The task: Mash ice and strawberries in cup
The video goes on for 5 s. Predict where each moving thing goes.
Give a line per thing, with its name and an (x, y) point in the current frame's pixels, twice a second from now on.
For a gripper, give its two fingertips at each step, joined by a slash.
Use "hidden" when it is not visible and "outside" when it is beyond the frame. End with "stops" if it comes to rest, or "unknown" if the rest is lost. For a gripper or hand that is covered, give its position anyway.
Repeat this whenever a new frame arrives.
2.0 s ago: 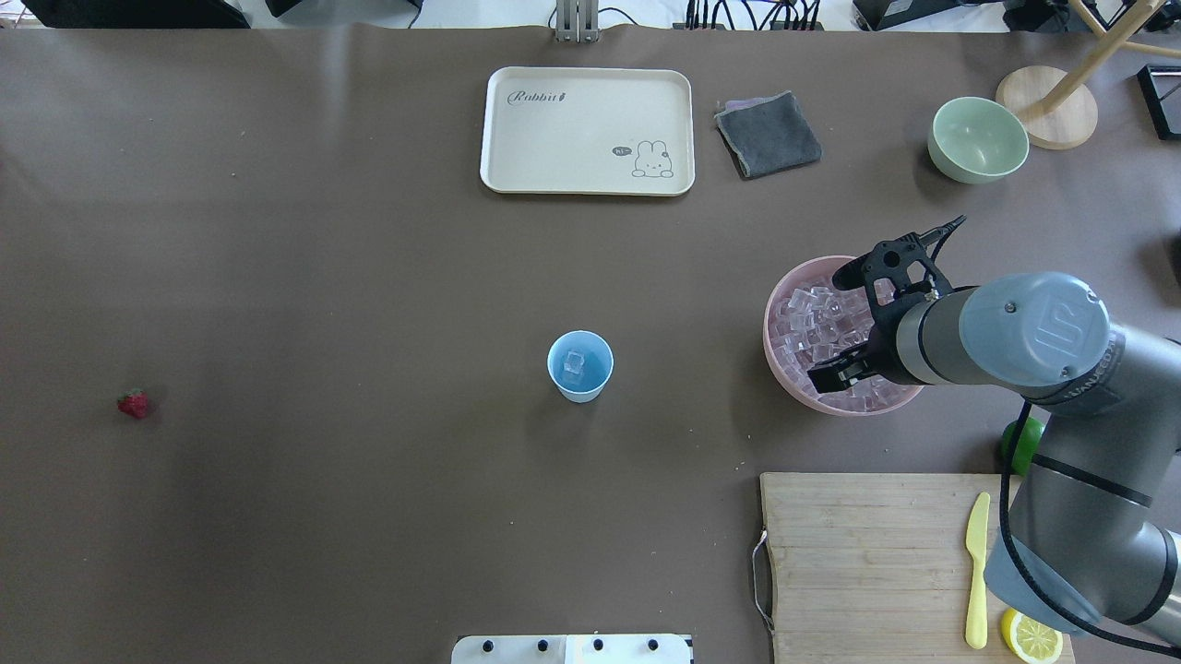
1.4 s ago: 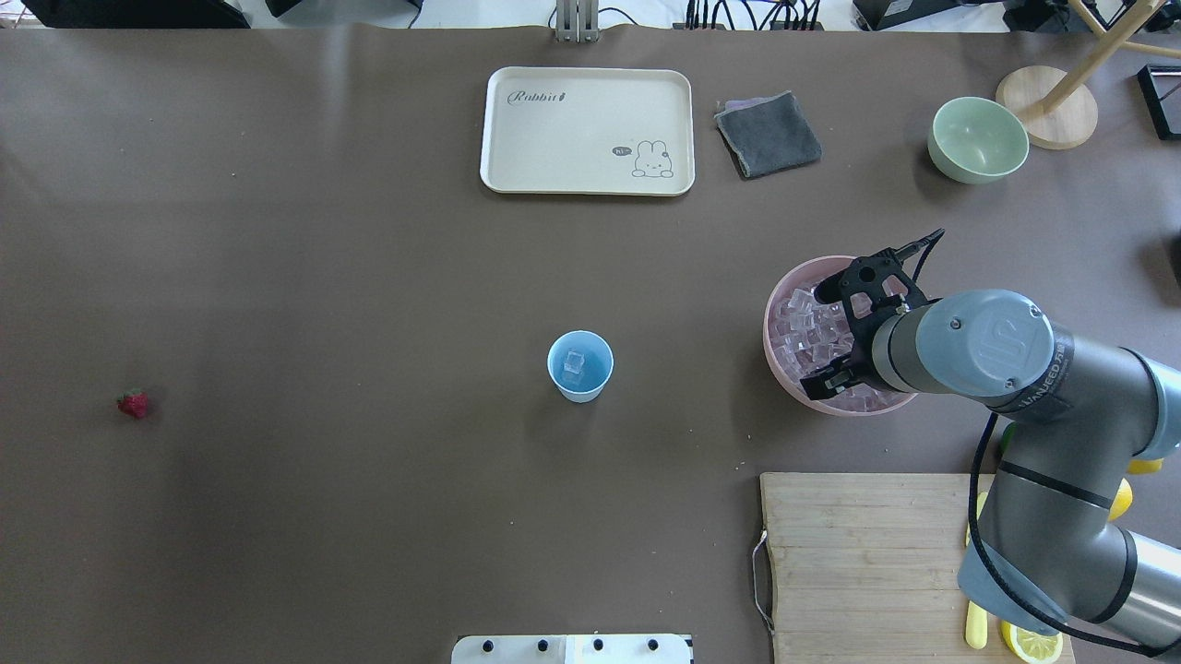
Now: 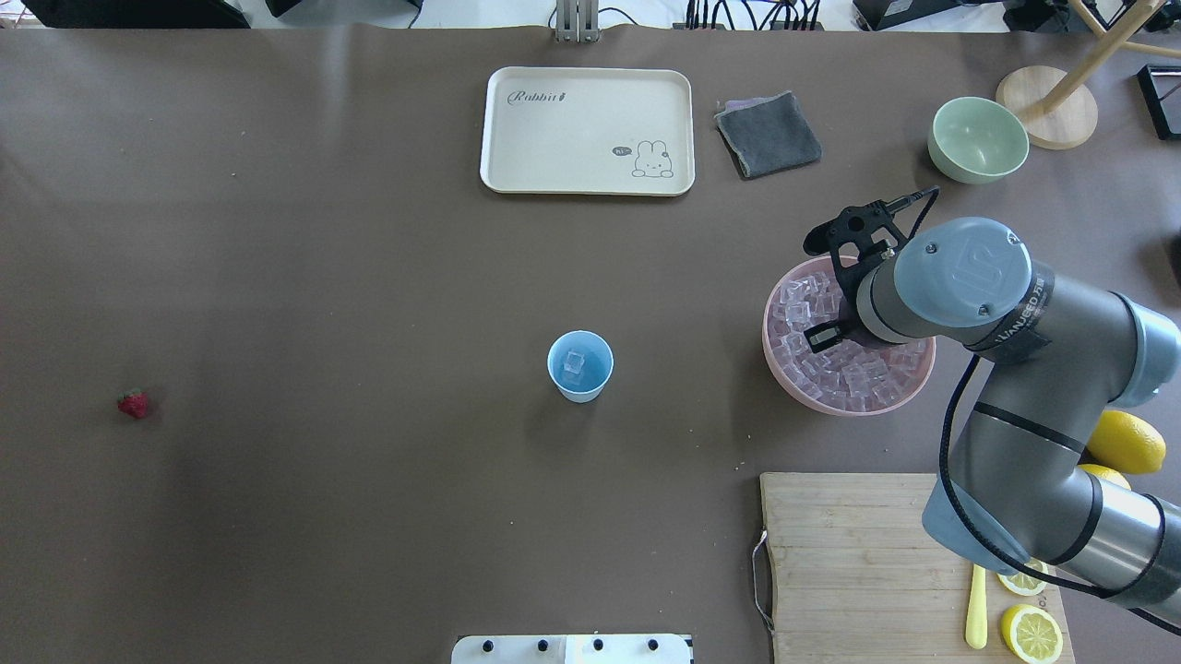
clear ice cube: (799, 347) (799, 347) (799, 347) (798, 346) (803, 338) (810, 333) (814, 327) (817, 302) (775, 251) (693, 230) (617, 272)
robot's right gripper: (838, 330)/(838, 330) (831, 330)/(845, 324) (815, 340)/(877, 313) (809, 343)/(871, 315) (819, 331)/(853, 316) (833, 329)/(859, 318) (839, 319)/(855, 312) (840, 297)/(857, 291) (795, 246)/(813, 240) (709, 218)/(727, 211) (634, 251)/(652, 242)

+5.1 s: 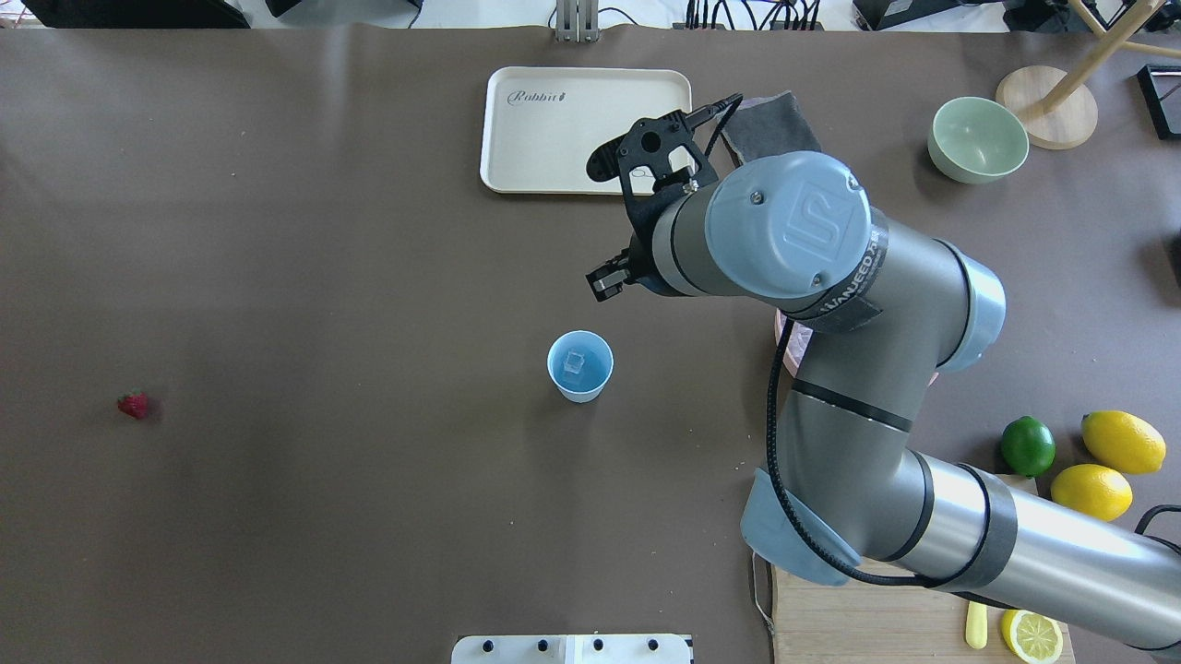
clear ice cube: (596, 286) (579, 325) (562, 363) (550, 389) (560, 385) (583, 365) stops
robot's left gripper: outside outside outside outside outside outside outside outside (73, 206)/(126, 221) (152, 270)/(206, 288) (131, 307)/(180, 334)
robot's right gripper: (617, 267)/(634, 258) (590, 315)/(606, 305) (578, 344)/(594, 334) (572, 362)/(587, 352) (556, 364)/(590, 340) (563, 326)/(625, 285) (665, 230)/(730, 199) (817, 147)/(883, 122) (932, 103)/(1003, 82) (1000, 81)/(1076, 66) (1008, 70)/(1086, 55)

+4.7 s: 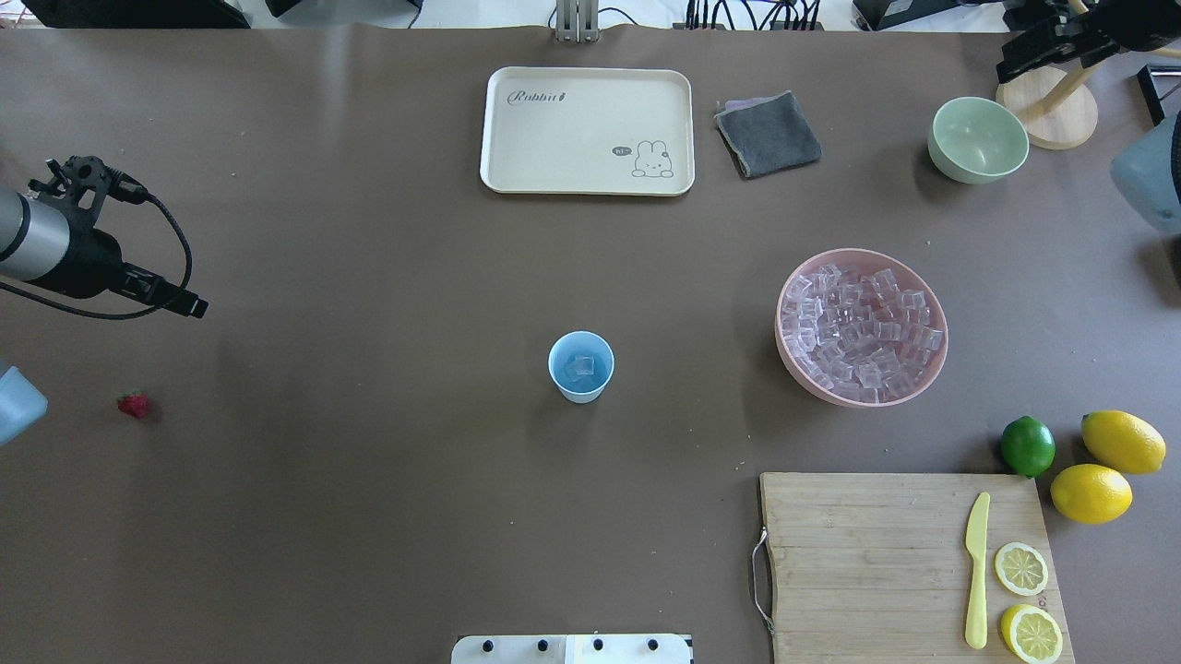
red strawberry: (133, 404) (133, 404) (133, 404) (133, 404) (133, 404) (133, 404) (135, 402) (157, 346) (210, 272) (297, 208) (397, 202)
robot's left gripper: (151, 287)/(204, 309) (114, 318)/(161, 350) (105, 352)/(144, 391) (126, 373)/(160, 416) (126, 384)/(154, 423) (128, 392)/(151, 424) (134, 401)/(144, 418) (145, 357)/(156, 372) (204, 270)/(216, 285) (295, 210)/(309, 223) (390, 194)/(406, 206)
robot's right gripper: (1003, 75)/(1080, 60) (1011, 72)/(1090, 56) (1025, 71)/(1106, 54) (1040, 80)/(1123, 63) (1043, 86)/(1126, 69) (1040, 93)/(1123, 75) (1029, 100)/(1111, 81) (1029, 102)/(1110, 83) (1026, 105)/(1107, 86) stops

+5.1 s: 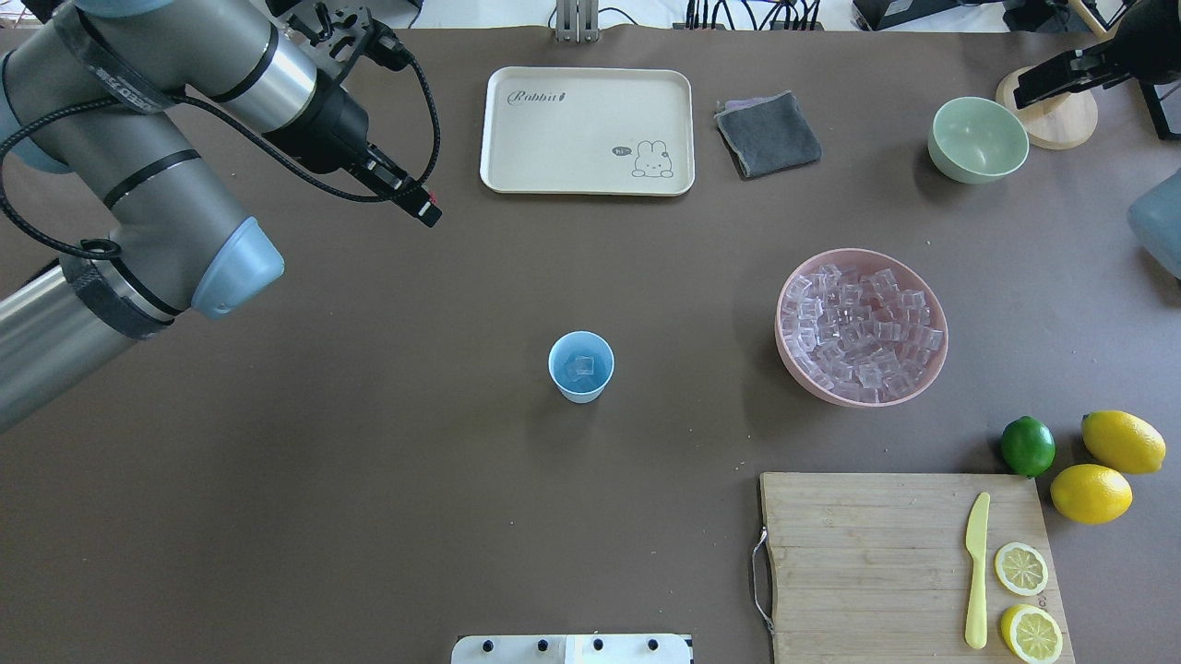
red strawberry: (426, 203) (502, 249) (558, 303) (581, 342) (583, 349) (575, 376) stops
robot's left gripper: (417, 208)/(432, 219) (495, 251)/(512, 263) (552, 304)/(569, 316) (571, 345)/(589, 357) (572, 348)/(590, 360) (554, 316)/(588, 338) (435, 204)/(481, 226) (225, 92)/(271, 97) (34, 61)/(78, 72) outside outside
robot's right gripper: (1021, 99)/(1101, 80) (1017, 92)/(1097, 73) (1015, 91)/(1095, 72) (1013, 90)/(1093, 69) (1011, 87)/(1091, 67) (1012, 88)/(1092, 67) (1009, 90)/(1088, 70) (1053, 87)/(1130, 69) (1144, 91)/outside (1163, 108)/outside (1172, 125)/outside

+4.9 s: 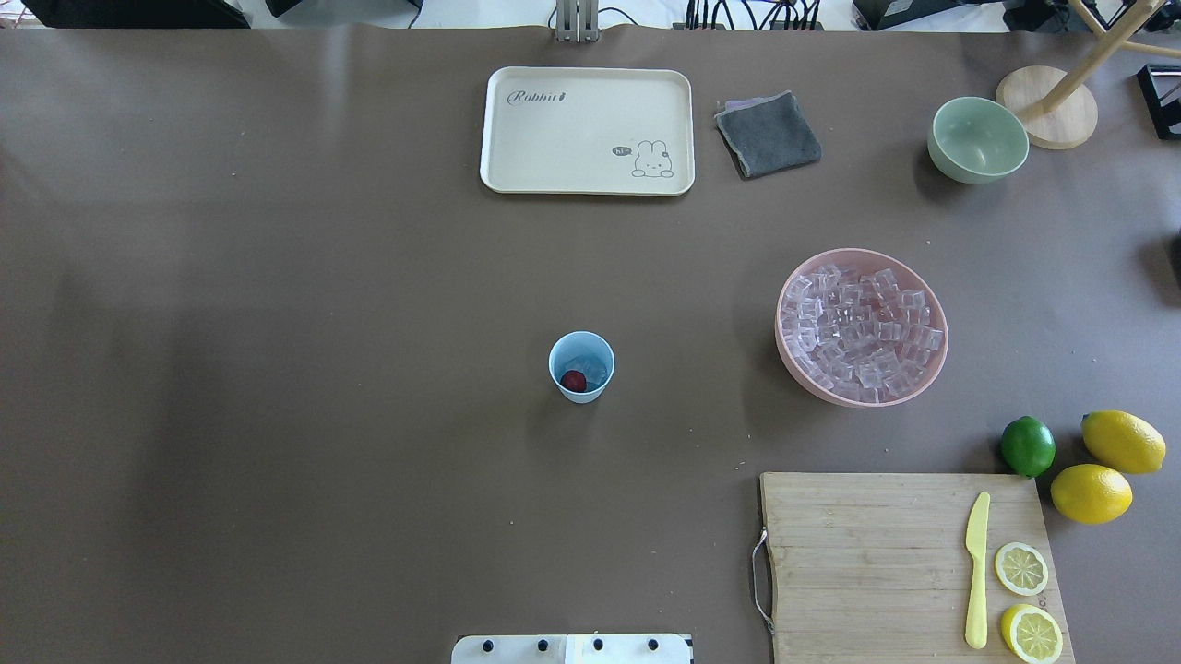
robot's right gripper: (1169, 119)/outside (1175, 133)/outside (1179, 146)/outside outside outside outside outside outside outside outside outside

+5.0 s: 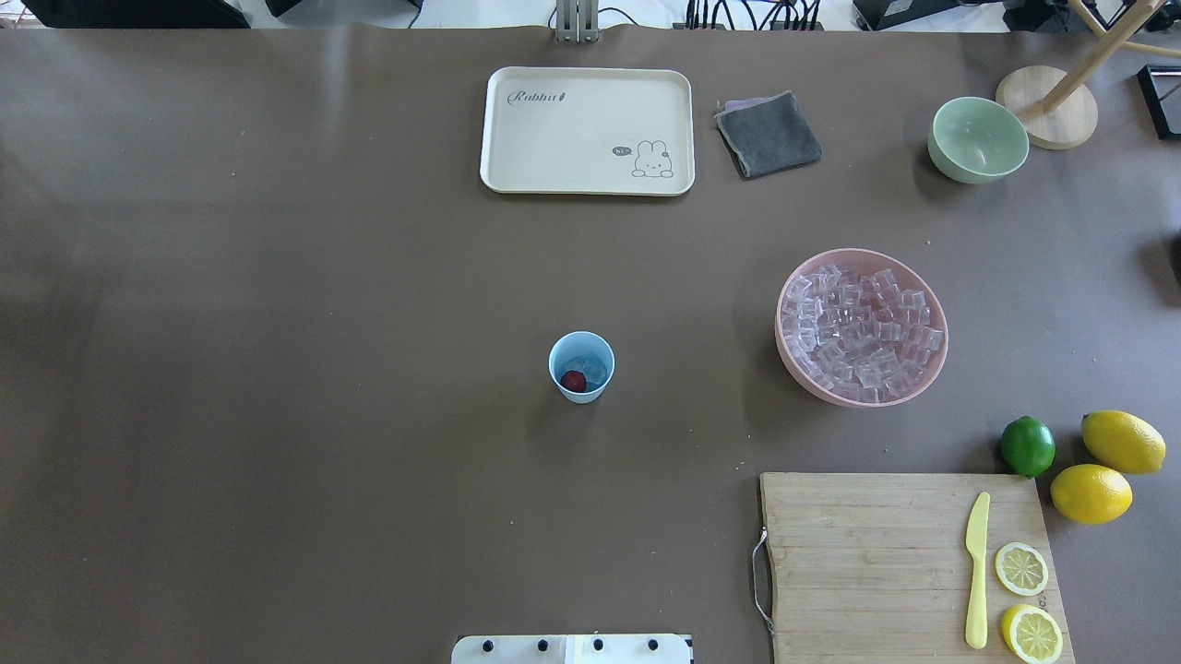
steel muddler with black tip: hidden hidden (100, 109) (212, 101) (299, 107) (382, 140) (466, 184) (545, 224) (564, 227) (569, 230) (574, 253)
robot's left gripper: outside outside (70, 81)/(88, 87) (225, 53)/(239, 60) (308, 54)/(320, 62) (397, 100)/(406, 109) (496, 158)/(503, 168) (544, 167)/(552, 180) (566, 174)/(574, 190) (568, 175)/(577, 194) (581, 207)/(590, 227)

